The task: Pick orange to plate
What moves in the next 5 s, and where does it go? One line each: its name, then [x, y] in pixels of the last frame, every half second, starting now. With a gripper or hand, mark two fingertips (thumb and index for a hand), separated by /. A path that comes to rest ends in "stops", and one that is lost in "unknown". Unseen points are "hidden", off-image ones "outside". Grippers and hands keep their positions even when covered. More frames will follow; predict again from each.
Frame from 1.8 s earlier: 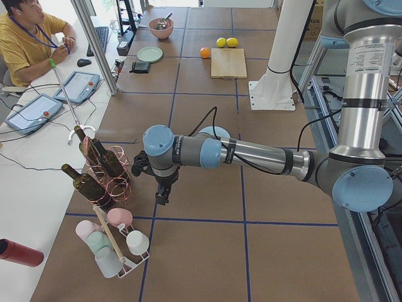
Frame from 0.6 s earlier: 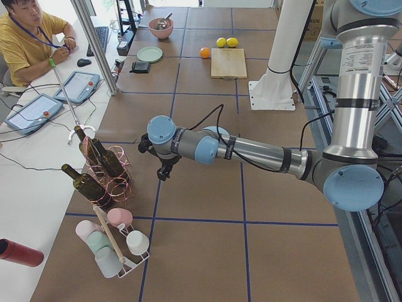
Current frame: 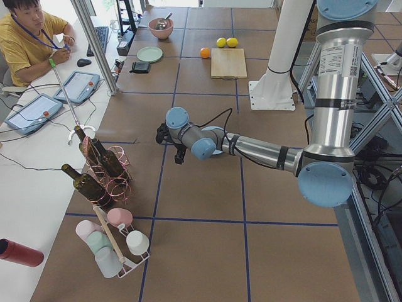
light blue plate: [214, 141] [214, 141] [214, 141] [214, 141] [214, 141] [213, 137] [210, 130] [208, 117] [205, 103] [203, 92] [203, 92]
robot's left gripper: [181, 161]/[188, 145] [189, 157]/[192, 142] [199, 158]/[202, 143] [204, 161]/[207, 148] [207, 160]/[210, 149] [208, 157]/[210, 151] [209, 141]/[209, 141] [205, 120]/[205, 120] [199, 99]/[199, 99] [203, 99]/[203, 99] [202, 98]/[202, 96]

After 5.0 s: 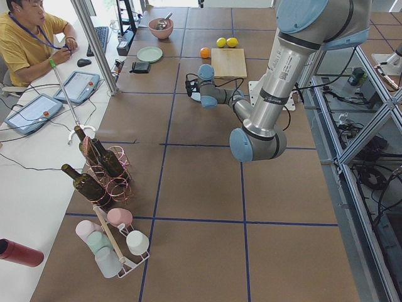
orange: [205, 53] [205, 53] [205, 53] [205, 53] [205, 53] [205, 53] [205, 53] [204, 55] [201, 69] [199, 84] [199, 87]
robot's left gripper: [202, 98]/[202, 96] [200, 106]/[199, 94] [194, 126]/[196, 113] [192, 129]/[194, 115] [192, 129]/[194, 115] [192, 130]/[194, 115] [192, 130]/[194, 115] [192, 127]/[195, 112] [194, 129]/[197, 113] stops
robot's right gripper: [202, 7]/[200, 4] [202, 19]/[201, 16] [202, 40]/[202, 35] [203, 48]/[203, 43] [204, 53]/[204, 47] [204, 56]/[204, 49] [203, 57]/[203, 51] [202, 57]/[202, 52] [198, 71]/[200, 67] [193, 87]/[196, 82] [195, 90]/[198, 86]

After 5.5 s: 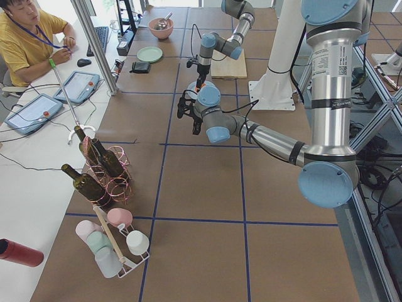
robot's left gripper: [194, 131]/[197, 115] [194, 131]/[197, 115] [194, 130]/[197, 115] [195, 134]/[198, 118] [185, 154]/[192, 140] [173, 183]/[183, 168] [159, 202]/[170, 184] [166, 204]/[175, 182] [173, 203]/[180, 182] [166, 204]/[176, 183] [165, 205]/[176, 185]
robot's right gripper: [196, 91]/[199, 86] [196, 91]/[199, 86] [195, 90]/[199, 84] [194, 75]/[198, 71] [190, 40]/[193, 38] [192, 16]/[193, 13] [197, 2]/outside [199, 3]/outside [201, 9]/[199, 3] [201, 11]/[200, 7] [201, 11]/[199, 7]

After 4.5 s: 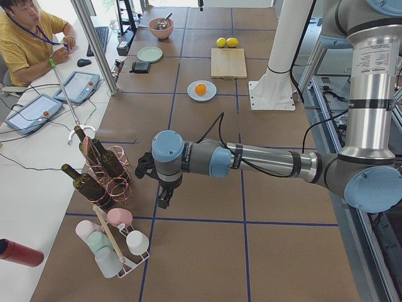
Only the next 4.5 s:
reacher stick with green handle: [68, 100] [68, 100] [68, 100] [68, 100] [68, 100] [68, 99] [67, 99] [67, 98] [66, 98] [57, 76]
hand on the left: [65, 48]/[68, 51] [65, 48]/[69, 51] [66, 48]/[70, 51] [62, 46]/[66, 49] [58, 43]/[63, 47] [55, 48]/[60, 52] [52, 54]/[56, 60] [50, 57]/[54, 64] [48, 58]/[52, 64] [46, 57]/[50, 62]

